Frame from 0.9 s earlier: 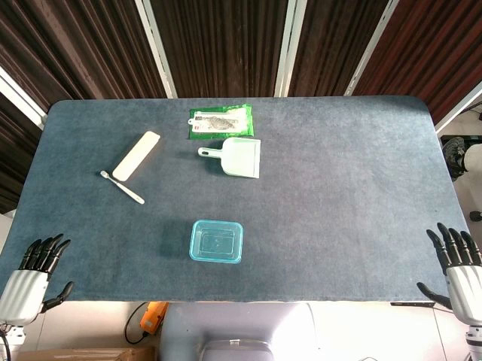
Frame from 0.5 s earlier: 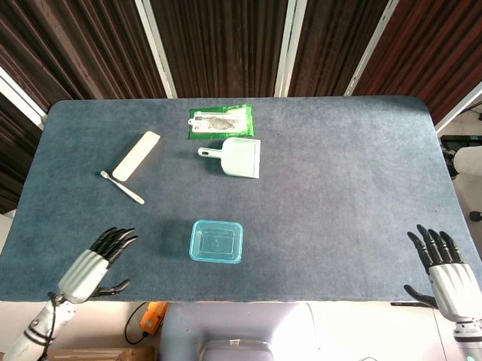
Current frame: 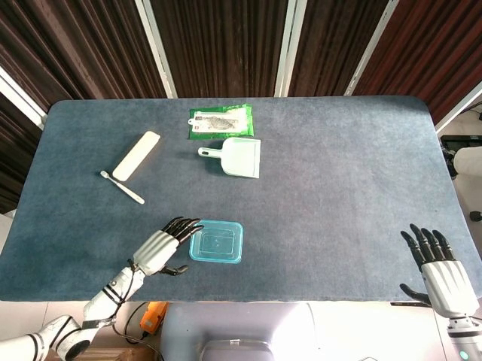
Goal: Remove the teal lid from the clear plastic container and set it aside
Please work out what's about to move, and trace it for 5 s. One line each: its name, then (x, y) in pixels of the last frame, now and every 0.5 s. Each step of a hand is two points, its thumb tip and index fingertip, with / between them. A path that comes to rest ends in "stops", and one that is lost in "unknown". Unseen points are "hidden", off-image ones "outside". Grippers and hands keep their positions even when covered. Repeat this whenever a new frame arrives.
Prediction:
teal plastic lid: (216, 241) (216, 241) (218, 241) (220, 241) (227, 247) (225, 241) (227, 247) stops
clear plastic container: (216, 241) (216, 241) (218, 241) (220, 242) (227, 247) (225, 242) (227, 247) stops
left robot hand: (188, 267)/(204, 227) (200, 261)/(218, 221) (203, 260)/(221, 221) (207, 262)/(224, 221) (213, 267)/(230, 226) (212, 263)/(227, 220) (215, 268)/(230, 226) (213, 268)/(227, 225) (213, 268)/(225, 226) stops
right robot hand: (401, 285)/(401, 232) (401, 288)/(400, 235) (401, 288)/(400, 235) (397, 289)/(395, 235) (337, 277)/(317, 231) (304, 262)/(286, 235) (272, 269)/(255, 245) (254, 274)/(242, 256) (246, 271)/(236, 255) (244, 271)/(233, 255) (241, 270)/(232, 254)

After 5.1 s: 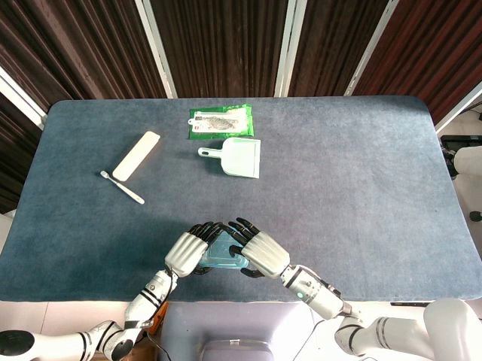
teal plastic lid: (224, 247) (223, 246) (225, 250) (224, 249) (226, 247) (229, 244) (254, 225) (292, 213) (309, 235) (316, 248) (317, 250)
clear plastic container: (224, 247) (223, 247) (224, 254) (223, 255) (226, 257) (231, 259) (228, 259) (225, 262) stops
left robot hand: (212, 268)/(224, 227) (210, 269)/(224, 228) (209, 275)/(227, 235) (208, 276)/(226, 234) (210, 277)/(228, 236) (211, 276)/(231, 237) (202, 267)/(221, 230) (165, 250)/(177, 213) (131, 244)/(134, 205) (106, 252)/(105, 212) (70, 275)/(66, 234)
right robot hand: (241, 270)/(232, 253) (241, 265)/(232, 247) (242, 255)/(233, 241) (240, 256)/(232, 245) (242, 251)/(235, 241) (246, 242)/(240, 233) (272, 227)/(266, 217) (307, 215)/(303, 206) (326, 239)/(310, 218) (351, 263)/(328, 225) (400, 278)/(399, 226)

